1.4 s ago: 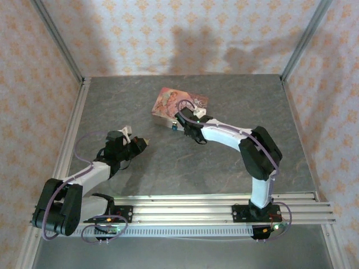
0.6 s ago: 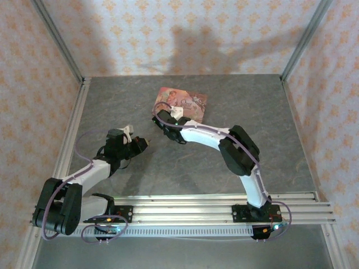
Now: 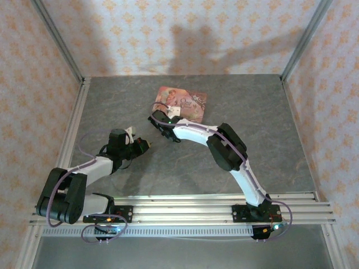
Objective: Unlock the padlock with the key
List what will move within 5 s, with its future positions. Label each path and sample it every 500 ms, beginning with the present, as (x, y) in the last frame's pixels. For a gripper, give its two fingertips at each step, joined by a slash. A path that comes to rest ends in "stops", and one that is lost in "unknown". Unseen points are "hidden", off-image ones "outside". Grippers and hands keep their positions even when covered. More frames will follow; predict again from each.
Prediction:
small silver key: (150, 144) (154, 143) (158, 141) (162, 140) (165, 140) (167, 138) (169, 133) (170, 129) stops
robot's left gripper: (149, 145)/(149, 145) (149, 145)/(149, 145) (151, 146)/(151, 146) (160, 142)/(160, 142) (161, 142)/(161, 142) (165, 140)/(165, 140) (167, 134)/(167, 134) (168, 130)/(168, 130) stops
robot's right gripper: (171, 125)/(180, 125) (175, 122)/(178, 122) (177, 123)/(180, 124) (176, 133)/(178, 134) (174, 132)/(176, 133) (175, 130)/(176, 131) (174, 126)/(176, 127) stops

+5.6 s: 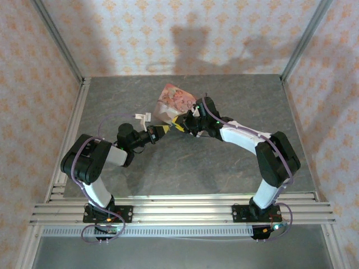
small blue padlock: (173, 124) (173, 124) (173, 124) (174, 125) (175, 127) (176, 128) (176, 128) (176, 129) stops
small silver key: (170, 126) (170, 126) (171, 126) (172, 128) (172, 130) (173, 130) (173, 130) (173, 131) (174, 132) stops
robot's left gripper: (168, 127)/(168, 127) (168, 127)/(168, 127) (169, 127)/(169, 127) (170, 129)/(170, 129) (171, 131)/(171, 131) (171, 131)/(171, 131) (171, 131)/(171, 131) (172, 132)/(173, 132) (172, 133)/(172, 133) stops

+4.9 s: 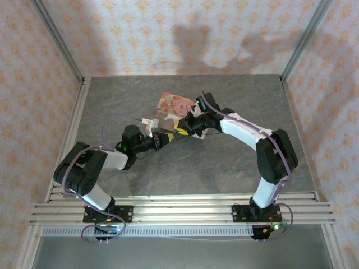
robot's right gripper: (177, 129)/(178, 131) (177, 130)/(178, 131) (178, 131)/(180, 132) (178, 131)/(180, 132) (178, 132)/(179, 133) (178, 137)/(179, 137) (179, 140)/(179, 140) (176, 141)/(176, 141) (181, 145)/(181, 146) (177, 139)/(186, 146) (177, 135)/(184, 141)

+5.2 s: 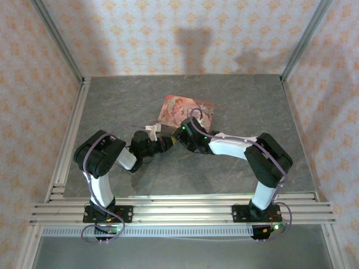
robot's right gripper: (176, 134)/(184, 141) (175, 134)/(181, 139) (177, 136)/(179, 138) (177, 136)/(179, 138) (176, 135)/(178, 137) (176, 135)/(178, 137) stops

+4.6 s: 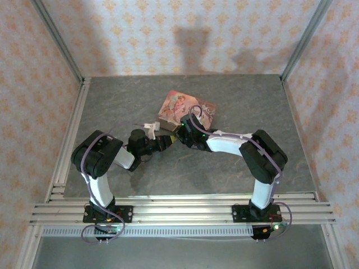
pink illustrated box: (187, 115) (187, 115) (187, 115) (187, 115) (187, 115) (187, 117) (186, 120) (185, 122) stops
small silver key: (176, 137) (176, 137) (176, 137) (176, 136) (176, 137) hidden hidden hidden (178, 147) (177, 147) hidden
robot's left gripper: (173, 138)/(174, 138) (174, 138)/(175, 138) (172, 138)/(175, 138) (174, 137)/(175, 137) (176, 137)/(176, 137) (177, 141)/(177, 141) (180, 147)/(180, 147) (178, 148)/(178, 148) (178, 149)/(178, 150) (176, 149)/(176, 149) (175, 151)/(175, 151)
robot's right gripper: (176, 132)/(178, 134) (176, 132)/(178, 134) (176, 133)/(178, 135) (176, 133)/(178, 135) (177, 132)/(179, 134) (177, 135)/(179, 137) (180, 142)/(183, 144) (179, 142)/(184, 146) (181, 143)/(189, 148) (182, 140)/(189, 146) (176, 144)/(183, 149)

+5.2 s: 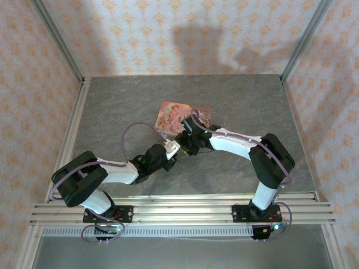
pink illustrated box: (183, 123) (183, 123) (182, 123) (183, 124) (186, 125) (188, 124) (188, 123) (189, 123) (189, 122) stops
small blue padlock: hidden hidden hidden hidden hidden (188, 147) (189, 146) (189, 145) (190, 144) (193, 140) (193, 138)
small silver key: hidden hidden hidden hidden hidden (186, 152) (187, 150) (187, 150) (187, 149) (189, 143) (189, 141)
robot's left gripper: (175, 151)/(175, 151) (175, 151)/(175, 151) (175, 151)/(175, 151) (175, 150)/(175, 151) (164, 147)/(171, 151) (154, 148)/(163, 151) (154, 150)/(162, 153) stops
robot's right gripper: (175, 144)/(182, 149) (176, 145)/(182, 149) (175, 144)/(179, 146) (177, 145)/(178, 145) (183, 149)/(184, 149) (189, 144)/(190, 144) (191, 144)/(191, 144) (192, 141)/(192, 141) (192, 143)/(192, 143) (196, 139)/(196, 139) (196, 136)/(196, 137)

